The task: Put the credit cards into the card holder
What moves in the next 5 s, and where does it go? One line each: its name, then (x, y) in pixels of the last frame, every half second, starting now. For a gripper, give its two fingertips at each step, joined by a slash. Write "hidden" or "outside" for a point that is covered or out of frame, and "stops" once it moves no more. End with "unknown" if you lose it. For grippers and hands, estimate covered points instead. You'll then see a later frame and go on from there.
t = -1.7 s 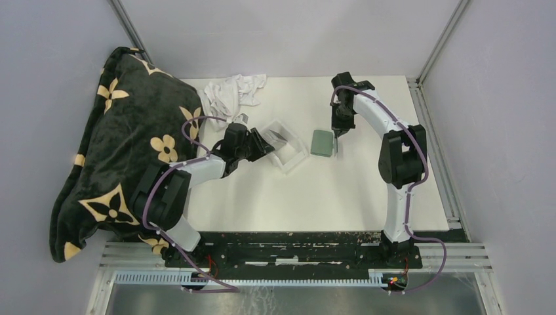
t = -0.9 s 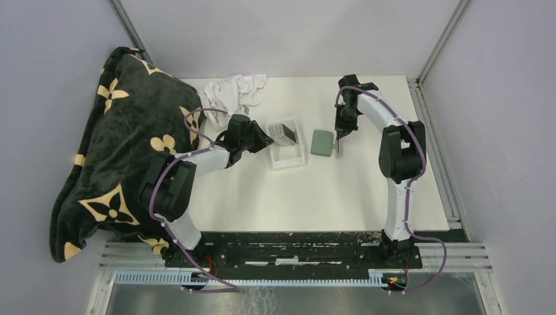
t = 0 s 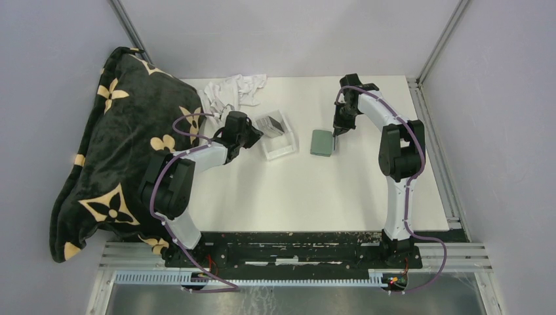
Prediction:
robot's left gripper: (259, 135)/(261, 133) (255, 140)/(261, 133) (253, 136)/(261, 129) (277, 140)/(287, 135) (299, 134)/(309, 130) (306, 140)/(316, 136) stops

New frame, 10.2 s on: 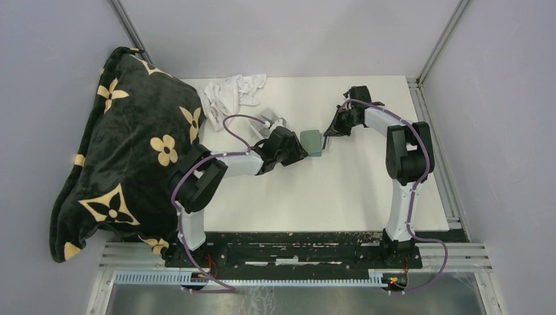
robot's left gripper: (298, 157)/(307, 154) (289, 159)/(299, 156) (285, 163)/(296, 160) (281, 163)/(293, 160) (277, 166)/(290, 163) (277, 166)/(290, 163) (275, 166)/(288, 164) stops
robot's right gripper: (326, 135)/(326, 135) (332, 130)/(332, 130) (331, 128)/(331, 128) (331, 126)/(331, 126) stops

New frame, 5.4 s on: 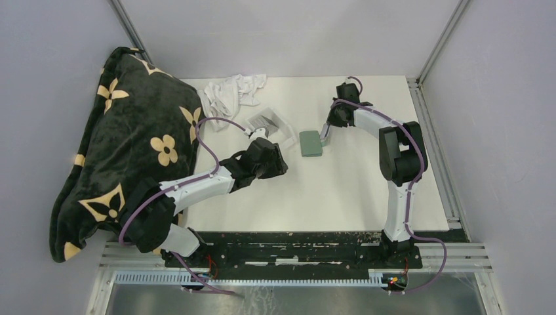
green card holder: (311, 144) (311, 144) (311, 144) (312, 145) (313, 147) (315, 150) (317, 153) stops
credit card: (325, 132) (325, 133) (326, 134) (327, 136) (329, 138) (331, 143) (332, 146) (331, 149) (332, 155) stops
robot's left gripper: (273, 169)/(286, 166) (274, 169)/(287, 167) (274, 170)/(287, 167) (274, 169)/(287, 167) (281, 167)/(294, 164) (281, 161)/(294, 158) (295, 153)/(308, 150) (298, 158)/(310, 155) stops
robot's right gripper: (329, 123)/(329, 123) (330, 124)/(330, 124) (331, 125)/(331, 125) (331, 126)/(331, 126) (334, 129)/(334, 129) (335, 131)/(335, 131) (335, 136)/(335, 136) (331, 140)/(331, 140) (333, 150)/(333, 150) stops

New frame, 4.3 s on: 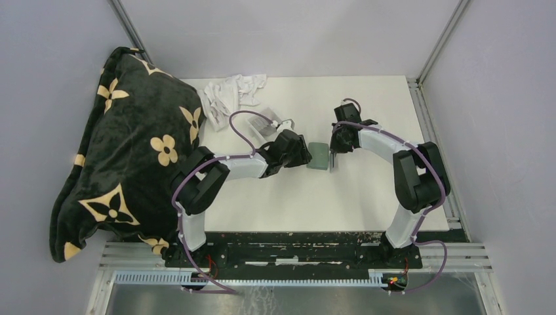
green card holder: (318, 156) (317, 155) (316, 155) (314, 154) (312, 154) (310, 154) stops
credit card: (333, 159) (331, 158) (330, 157) (328, 156) (326, 155) (324, 154) stops
robot's left gripper: (299, 159)/(311, 156) (298, 159)/(310, 157) (296, 158)/(308, 155) (295, 157)/(306, 154) (292, 156)/(303, 153) (289, 155)/(300, 152) stops
robot's right gripper: (333, 151)/(333, 151) (330, 149)/(330, 149) (329, 148)/(329, 148) (327, 146)/(327, 146) (325, 146)/(325, 146) (323, 145)/(323, 145) stops

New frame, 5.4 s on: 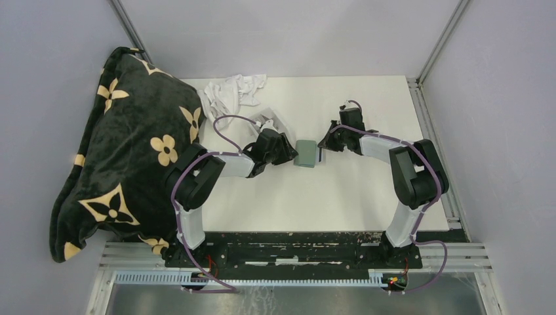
green card holder: (306, 153) (304, 153) (303, 152) (304, 153) (310, 155) (318, 157) (314, 164) (306, 169) (303, 171) (300, 171) (298, 172)
credit card: (320, 154) (318, 153) (316, 151) (315, 151) (317, 151) (320, 153) (315, 166) (308, 175) (304, 176) (301, 174) (294, 175)
robot's left gripper: (289, 156)/(297, 153) (290, 156)/(297, 153) (291, 157)/(297, 154) (293, 159)/(298, 157) (299, 164)/(304, 162) (312, 166)/(317, 164) (303, 174)/(308, 171) (292, 178)/(300, 175) (281, 181)/(289, 178) stops
robot's right gripper: (319, 145)/(319, 145) (317, 143)/(317, 143) (315, 141)/(315, 141) (313, 141)/(313, 141) (313, 142)/(313, 142) (316, 143)/(316, 143) (309, 157)/(309, 157) (302, 167)/(302, 167) (301, 168)/(301, 168) (297, 164)/(297, 164) (289, 165)/(289, 165)

